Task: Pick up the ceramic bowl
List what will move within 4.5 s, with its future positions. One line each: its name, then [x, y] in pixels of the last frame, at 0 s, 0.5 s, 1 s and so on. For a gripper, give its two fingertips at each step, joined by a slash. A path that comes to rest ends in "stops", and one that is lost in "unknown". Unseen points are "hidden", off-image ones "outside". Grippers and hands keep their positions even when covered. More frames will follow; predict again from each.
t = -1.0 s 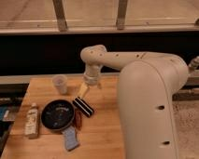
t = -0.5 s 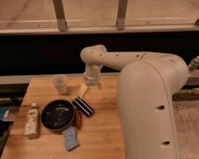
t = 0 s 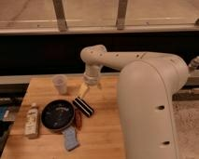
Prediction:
black ceramic bowl: [58, 116] [58, 116] [58, 116] [58, 116] [58, 116] [58, 116] [58, 116] [58, 116] [58, 116] [56, 120]
robot's right gripper: [82, 100]/[98, 91] [82, 100]/[98, 91] [82, 100]/[98, 91] [77, 100]/[92, 91] [67, 100]/[81, 90] [64, 101]/[77, 91] [61, 105]/[73, 95] [59, 111]/[71, 101] [60, 113]/[67, 107] [67, 111]/[68, 111]

